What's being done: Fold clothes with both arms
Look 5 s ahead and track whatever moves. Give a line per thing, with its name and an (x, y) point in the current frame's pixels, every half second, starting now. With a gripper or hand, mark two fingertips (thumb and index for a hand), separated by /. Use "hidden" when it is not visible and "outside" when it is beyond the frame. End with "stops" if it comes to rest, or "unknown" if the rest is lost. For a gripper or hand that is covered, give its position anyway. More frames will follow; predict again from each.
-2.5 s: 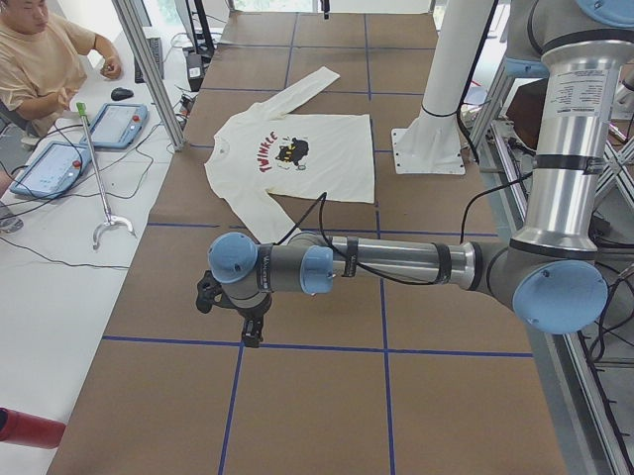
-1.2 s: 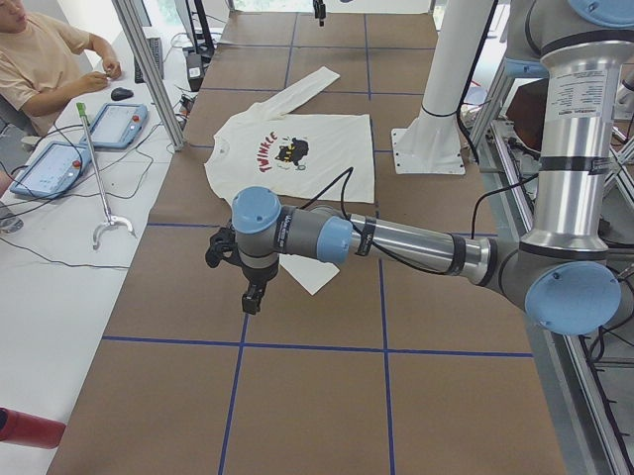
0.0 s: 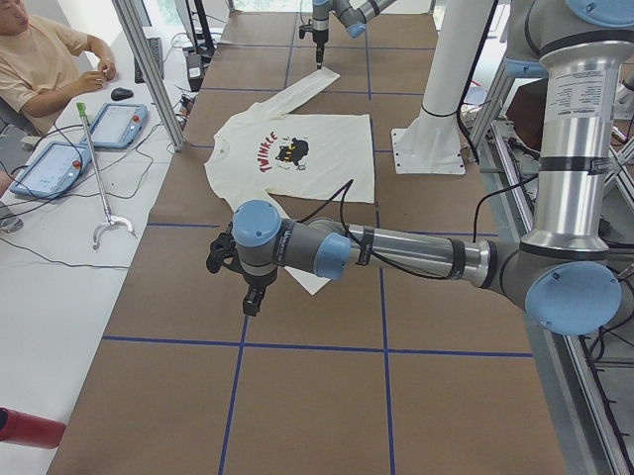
robot's left gripper: (256, 309)/(269, 276) (252, 304)/(266, 272) (255, 306)/(268, 274) (254, 305)/(267, 272) (254, 304)/(267, 271) (254, 304)/(267, 272) (254, 304)/(267, 271) (254, 303)/(267, 271) (264, 281)/(271, 251) (283, 283)/(285, 259) (299, 293)/(299, 276)
robot's right gripper: (320, 69)/(322, 62) (323, 69)/(324, 66) (325, 68)/(325, 68) (309, 78)/(309, 78) (278, 100)/(278, 100) (260, 135)/(260, 135) (267, 162)/(267, 162) (268, 168)/(268, 168) (265, 162)/(271, 158) (275, 118)/(283, 115) (279, 103)/(287, 100)

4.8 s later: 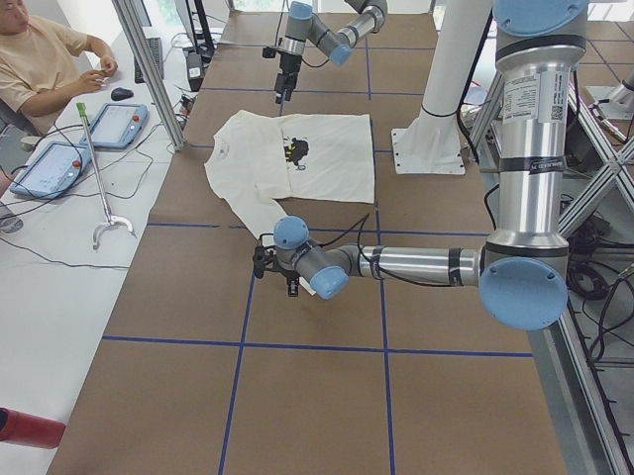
hand on the left: (99, 71)/(106, 77) (99, 72)/(105, 79) (98, 73)/(104, 80) (97, 72)/(103, 79) (96, 72)/(102, 79) (96, 71)/(102, 78) (95, 71)/(101, 78) (94, 70)/(100, 78) (76, 54)/(80, 58) (55, 34)/(56, 33) (34, 15)/(32, 9)
robot's left gripper: (293, 291)/(294, 273) (307, 295)/(306, 279) (311, 297)/(311, 283) (314, 296)/(314, 284) (315, 287)/(315, 286) (313, 228)/(313, 227) (276, 138)/(276, 137) (268, 97)/(268, 96) (275, 95)/(275, 95) (273, 95)/(273, 94) (278, 93)/(277, 80)
robot's right gripper: (278, 104)/(287, 102) (279, 102)/(288, 99) (279, 102)/(288, 99) (280, 102)/(288, 99) (280, 102)/(289, 99) (285, 88)/(293, 86) (291, 58)/(297, 56) (296, 45)/(300, 42) (298, 39)/(303, 35) stops

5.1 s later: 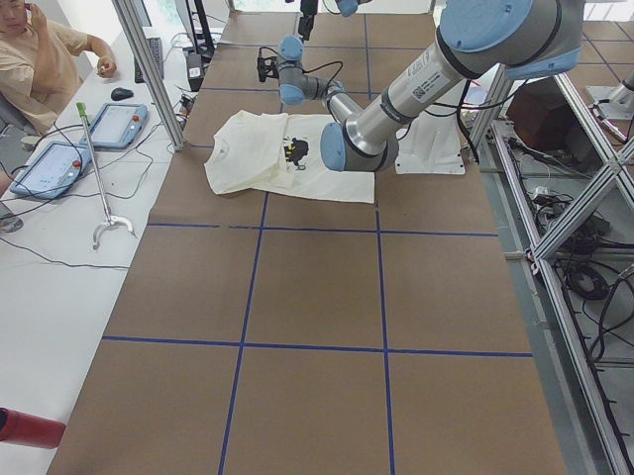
hand on the left: (30, 11)/(28, 4) (29, 13)/(26, 6) (28, 15)/(25, 9) (28, 16)/(24, 10) (28, 16)/(24, 10) (50, 31)/(49, 29) (75, 49)/(79, 52) (98, 65)/(105, 72) stops
robot's left gripper: (281, 94)/(280, 80) (293, 114)/(291, 100) (297, 132)/(295, 117) (297, 135)/(295, 120) (297, 136)/(295, 121) (297, 136)/(295, 121) (297, 136)/(295, 121) (323, 177)/(320, 163) (357, 204)/(352, 193) (367, 205)/(363, 195) (372, 206)/(368, 197)
robot's right gripper: (301, 44)/(307, 40) (324, 81)/(331, 76) (357, 111)/(364, 105) (362, 116)/(369, 111) (364, 118)/(370, 113) (368, 118)/(370, 116) (371, 114)/(371, 114) (373, 109)/(373, 109) stops

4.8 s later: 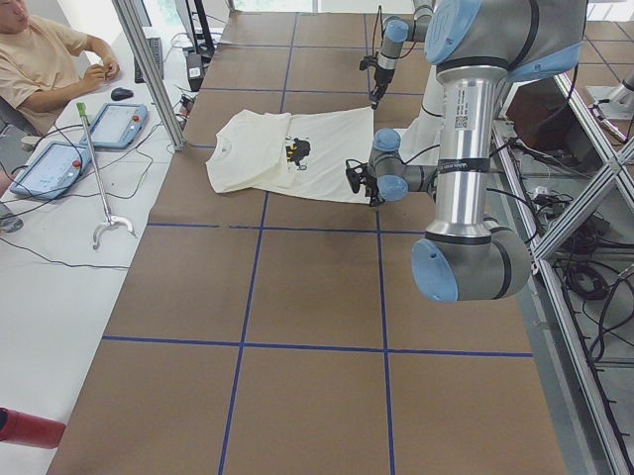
cream long-sleeve printed shirt: (293, 153) (293, 153) (293, 153) (297, 151) (300, 149) (303, 148) (292, 149) (282, 149) (273, 149) stops
robot's left gripper: (371, 206)/(367, 196) (372, 206)/(369, 197) (371, 204)/(370, 200) (374, 195)/(374, 195) (384, 175)/(384, 174) (384, 164)/(383, 164) (338, 160)/(338, 160) (290, 163)/(290, 163) (258, 165)/(258, 164) (239, 175)/(239, 175) (236, 179)/(236, 179)
robot's right gripper: (374, 109)/(374, 109) (374, 109)/(374, 109) (374, 109)/(374, 109) (373, 108)/(373, 108) (379, 101)/(379, 101) (374, 96)/(374, 96) (335, 94)/(335, 94) (296, 92)/(296, 92) (270, 93)/(271, 93) (254, 97)/(255, 97) (255, 101)/(256, 101)

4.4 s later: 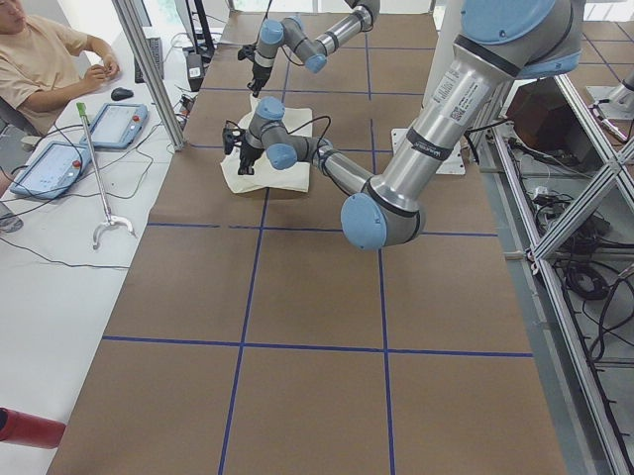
cream long-sleeve printed shirt: (268, 149) (268, 150) (267, 150) (267, 150) (267, 150) (267, 150) (272, 148) (279, 144) (303, 133) (327, 123) (332, 123)
hand on the left: (100, 66)/(107, 72) (100, 66)/(107, 72) (96, 64)/(102, 69) (35, 28)/(31, 23) outside outside (60, 33)/(62, 30) (99, 57)/(106, 61) (116, 67)/(125, 74) stops
hand on the right: (105, 69)/(108, 76) (106, 70)/(108, 77) (106, 70)/(108, 77) (102, 69)/(99, 78) (104, 71)/(102, 80) (105, 72)/(105, 82) (107, 69)/(109, 76) (111, 68)/(116, 74) (113, 67)/(121, 74) stops
robot's left gripper: (242, 173)/(242, 173) (236, 179)/(236, 179) (235, 179)/(235, 177) (247, 185)/(246, 173) (250, 184)/(248, 171) (251, 186)/(249, 172) (251, 187)/(249, 173) (251, 188)/(249, 174) (252, 181)/(250, 168) (261, 168)/(261, 150) (278, 161)/(274, 136)
robot's right gripper: (256, 96)/(256, 96) (254, 100)/(255, 100) (256, 103)/(258, 102) (280, 102)/(285, 99) (304, 109)/(310, 106) (305, 113)/(312, 109) (308, 112)/(308, 111) (312, 106)/(312, 106) (355, 94)/(355, 94) (391, 90)/(391, 90) (379, 89)/(386, 84)

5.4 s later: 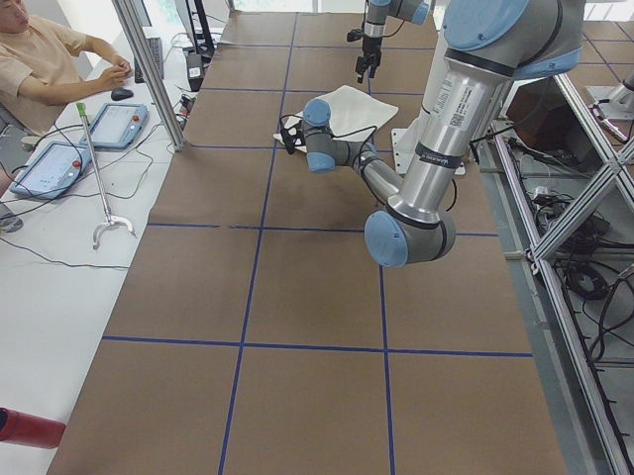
cream long-sleeve printed shirt: (336, 123) (336, 123) (336, 123) (336, 123) (336, 123) (336, 123) (336, 123) (336, 123) (334, 125) (328, 130) (322, 135)
robot's left gripper: (311, 158)/(303, 137) (331, 163)/(324, 148) (336, 165)/(330, 154) (333, 164)/(331, 160) (324, 166)/(324, 166) (327, 166)/(322, 155) (335, 169)/(327, 153) (337, 168)/(331, 158) (332, 165)/(332, 165) (310, 166)/(310, 166) (269, 163)/(269, 162)
robot's right gripper: (361, 84)/(372, 79) (350, 87)/(362, 83) (348, 88)/(360, 84) stops

